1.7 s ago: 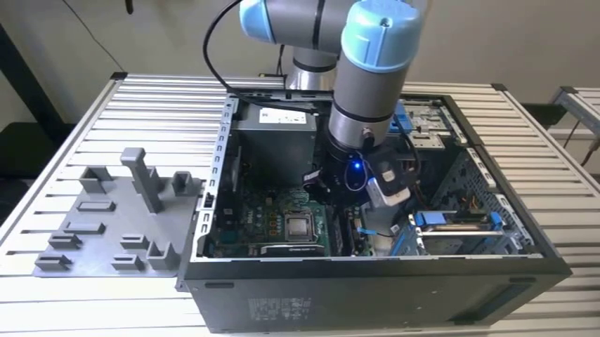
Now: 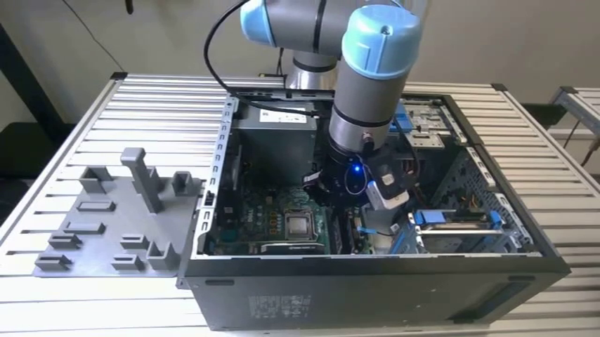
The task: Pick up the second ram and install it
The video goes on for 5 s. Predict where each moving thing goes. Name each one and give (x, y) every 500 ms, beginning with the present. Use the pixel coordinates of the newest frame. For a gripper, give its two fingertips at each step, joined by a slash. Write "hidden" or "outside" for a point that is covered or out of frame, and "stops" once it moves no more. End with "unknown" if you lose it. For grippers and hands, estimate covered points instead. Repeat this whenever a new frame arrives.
gripper: (337, 216)/(335, 216) (340, 214)/(333, 214) (342, 206)/(335, 206) (343, 202)/(336, 201) stops

